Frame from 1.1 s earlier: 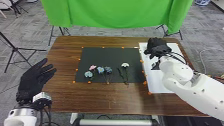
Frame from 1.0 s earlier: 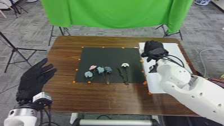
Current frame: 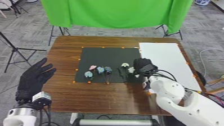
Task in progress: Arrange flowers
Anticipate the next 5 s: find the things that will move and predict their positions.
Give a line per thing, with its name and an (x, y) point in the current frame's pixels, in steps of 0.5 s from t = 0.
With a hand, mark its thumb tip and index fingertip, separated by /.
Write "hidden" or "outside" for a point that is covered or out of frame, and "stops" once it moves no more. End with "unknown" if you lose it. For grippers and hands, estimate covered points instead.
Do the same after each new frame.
left hand: (24, 75)/(46, 59) (24, 75)/(46, 59) (24, 77)/(46, 61) (22, 79)/(45, 62) (17, 80)/(42, 63) (16, 78)/(39, 59) (15, 78)/(38, 59) (15, 80)/(37, 60) stops
right hand: (135, 73)/(135, 66) (135, 76)/(134, 69) (132, 74)/(132, 65) (173, 51)/(154, 47) (192, 56)/(166, 52) (197, 59)/(170, 52) (193, 58)/(167, 51) (186, 57)/(161, 49) (182, 56)/(157, 49) (180, 56)/(156, 48) (179, 55)/(154, 48)

